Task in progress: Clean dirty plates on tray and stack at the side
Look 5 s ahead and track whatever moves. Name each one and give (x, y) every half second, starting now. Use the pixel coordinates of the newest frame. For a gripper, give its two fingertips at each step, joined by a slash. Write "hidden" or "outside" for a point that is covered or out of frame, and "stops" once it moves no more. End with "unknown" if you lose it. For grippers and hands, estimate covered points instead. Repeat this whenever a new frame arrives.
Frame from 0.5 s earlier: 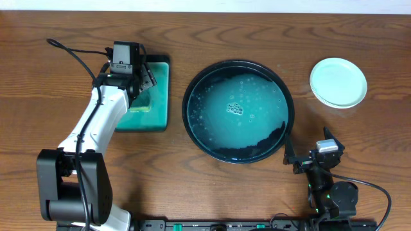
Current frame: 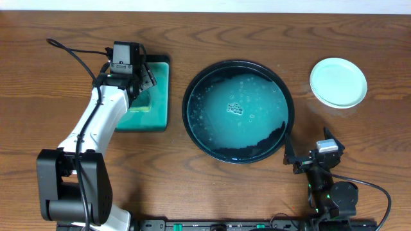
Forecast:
robot's left gripper: (126, 74)/(148, 66) (126, 74)/(148, 66) (125, 96)/(149, 94) (124, 118)/(149, 124) (118, 125)/(145, 129) (117, 127)/(144, 131) stops

